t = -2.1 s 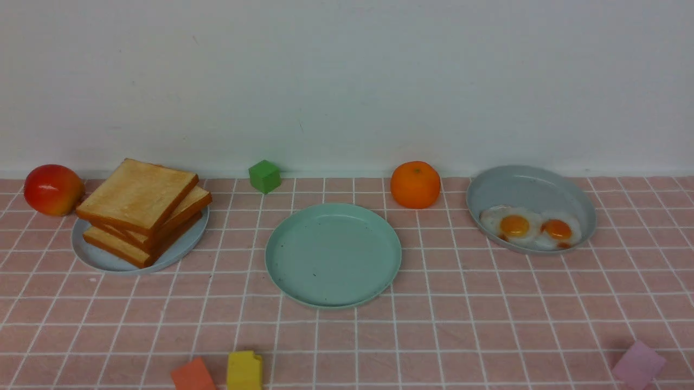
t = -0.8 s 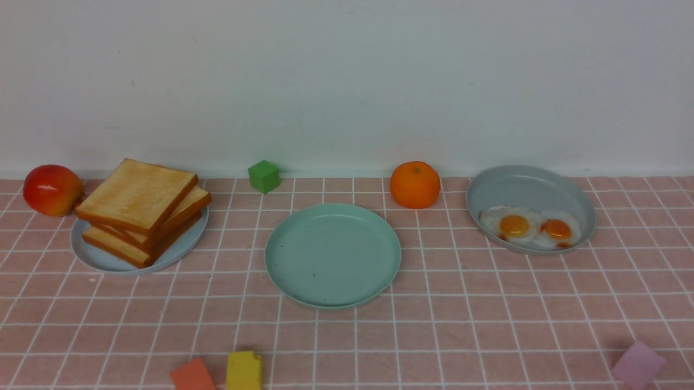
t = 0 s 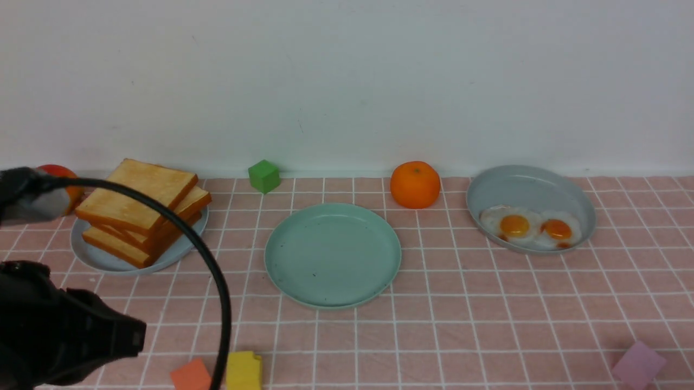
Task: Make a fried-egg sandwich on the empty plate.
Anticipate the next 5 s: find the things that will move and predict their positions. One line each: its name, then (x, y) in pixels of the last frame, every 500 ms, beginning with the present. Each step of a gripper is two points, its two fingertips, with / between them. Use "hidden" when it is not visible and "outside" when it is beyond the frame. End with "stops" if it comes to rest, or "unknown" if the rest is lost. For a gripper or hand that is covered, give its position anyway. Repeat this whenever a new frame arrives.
toast slice: (138, 196) (138, 196) (138, 196) (137, 197) (134, 197) (235, 205) (317, 222) (331, 238) (335, 246) stops
robot's left gripper: (135, 335)/(135, 335) (143, 292)/(143, 292) (155, 195)/(156, 195) (155, 197)/(183, 202) (165, 204)/(170, 205) (222, 145)/(224, 146) (345, 233)/(346, 234) (350, 242)/(361, 251) (344, 193)/(358, 201) (219, 218)/(219, 218) (126, 266)/(126, 266)
robot's right gripper: outside outside outside outside outside outside outside outside outside (589, 248)/(610, 241) (550, 216)/(572, 219)

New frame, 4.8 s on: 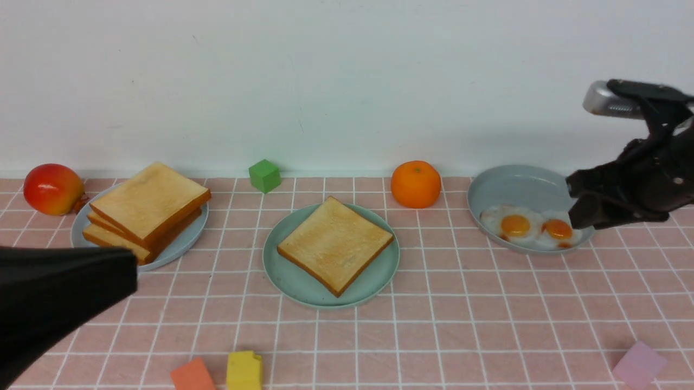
fried egg: (511, 224) (511, 224) (511, 224) (518, 208) (525, 192) (425, 205) (323, 226) (330, 236) (334, 240) stops
robot's left gripper: (134, 267)/(134, 267) (139, 264)/(139, 264) (140, 246)/(141, 246) (139, 244)/(139, 244) (139, 244)/(139, 244) (123, 247)/(124, 247) (118, 241)/(119, 242) (118, 243)/(118, 243) (115, 254)/(117, 256) (171, 249)/(171, 249) (157, 219)/(158, 219)
robot's right gripper: (569, 219)/(590, 219) (527, 211)/(552, 215) (519, 221)/(543, 226) (520, 222)/(539, 225) (545, 192)/(551, 193) (436, 154)/(441, 156) (340, 210)/(345, 212) (349, 223)/(357, 225) (390, 179)/(413, 182) (571, 210)/(573, 210) outside

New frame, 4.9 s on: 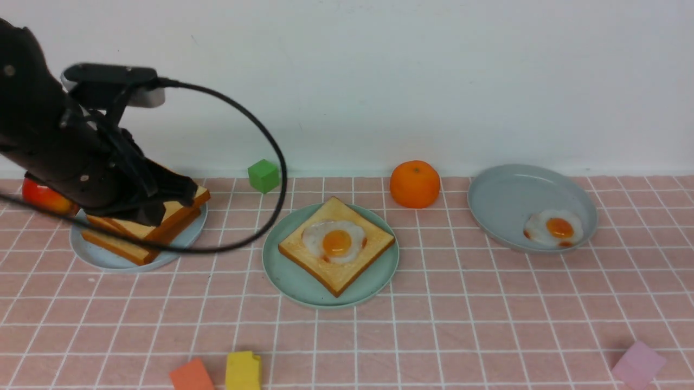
toast slice: (150, 204) (150, 204) (150, 204) (151, 201) (149, 180) (160, 161) (232, 191) (305, 222) (334, 234) stops
robot's left gripper: (157, 217)/(157, 217) (150, 204)/(174, 214) (156, 219)/(179, 232) (164, 221)/(172, 225) (160, 196)/(160, 196) (196, 168)/(196, 169) (343, 247)/(343, 247) (343, 263)/(343, 263) (338, 252)/(354, 268) (340, 103)/(340, 103) (145, 265)/(145, 265)

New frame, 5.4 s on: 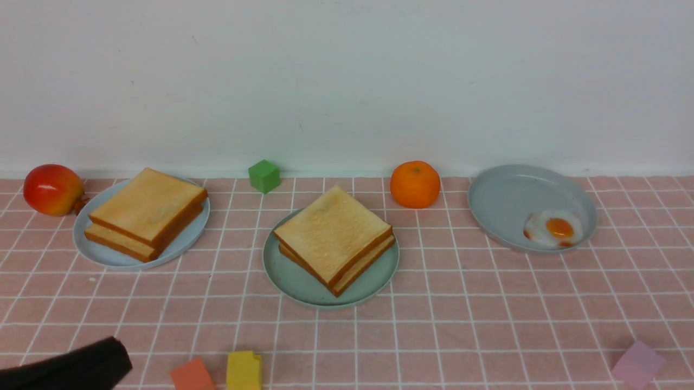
robot's left gripper: (122, 353)/(122, 353) (129, 380)/(129, 380) (129, 381)/(129, 381) (128, 381)/(130, 382) (128, 380)/(130, 383) (127, 380)/(131, 383) (47, 356)/(47, 356) outside stops

